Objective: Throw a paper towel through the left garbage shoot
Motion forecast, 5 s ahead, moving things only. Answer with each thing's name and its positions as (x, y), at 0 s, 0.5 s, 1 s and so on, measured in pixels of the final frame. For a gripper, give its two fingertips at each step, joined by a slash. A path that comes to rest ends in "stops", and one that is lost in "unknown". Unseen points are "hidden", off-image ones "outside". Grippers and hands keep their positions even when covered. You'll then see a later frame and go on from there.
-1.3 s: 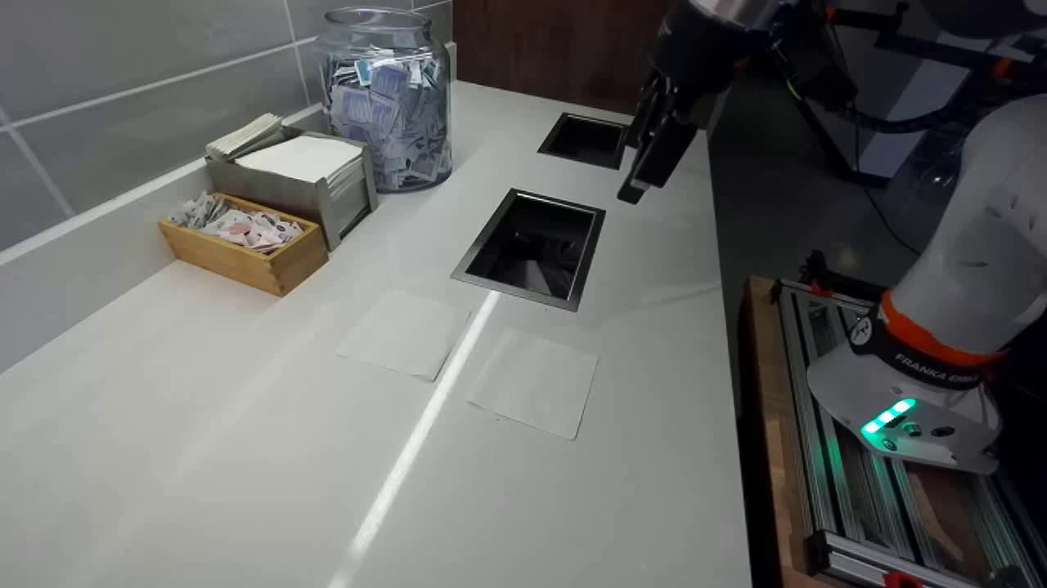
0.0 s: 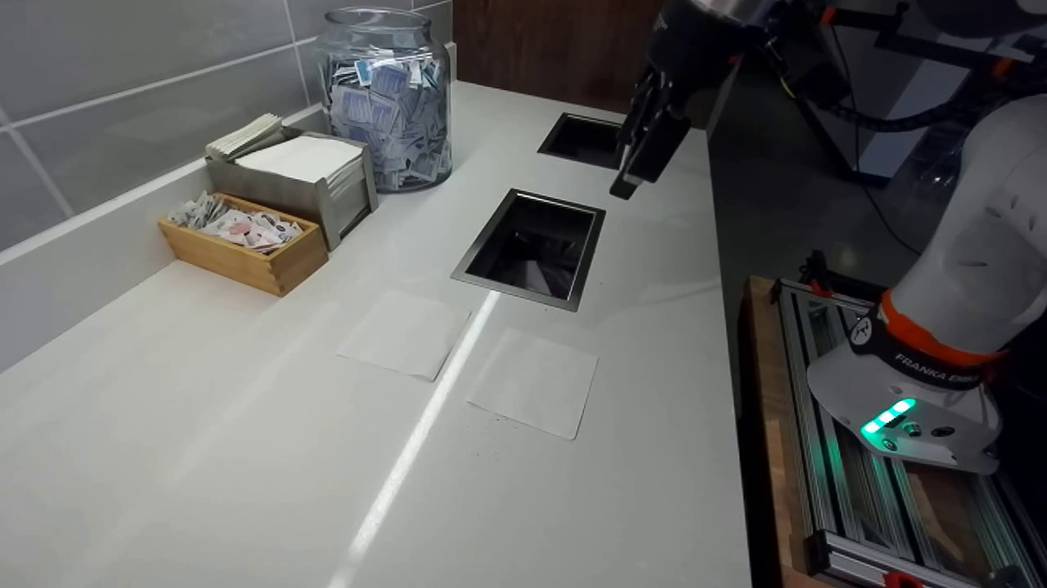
gripper: (621, 142)/(617, 192) (533, 132)/(517, 172) (500, 218)/(482, 261) (491, 232)/(472, 276) (471, 251)/(447, 291) (440, 279)/(415, 321) (444, 309)/(420, 355) (437, 323)/(425, 348) (428, 334)/(428, 334) (425, 324)/(417, 342) (430, 310)/(408, 355)

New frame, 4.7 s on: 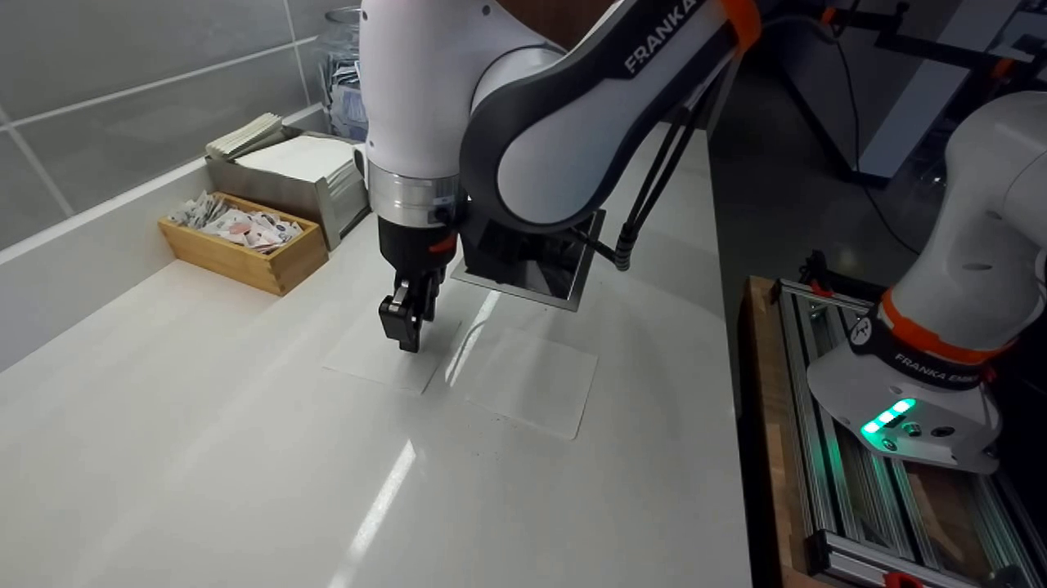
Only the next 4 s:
white paper towel: (389, 346) (389, 347) (391, 344) (403, 325) (431, 284) (490, 231) (531, 197) (537, 189) hidden
gripper: (424, 319)/(411, 347) (431, 309)/(408, 358) (421, 324)/(410, 347) (408, 328)/(408, 328) (424, 274)/(424, 275) (508, 224)/(508, 224) (559, 183)/(559, 184) (562, 171)/(547, 180) (569, 153)/(534, 174)

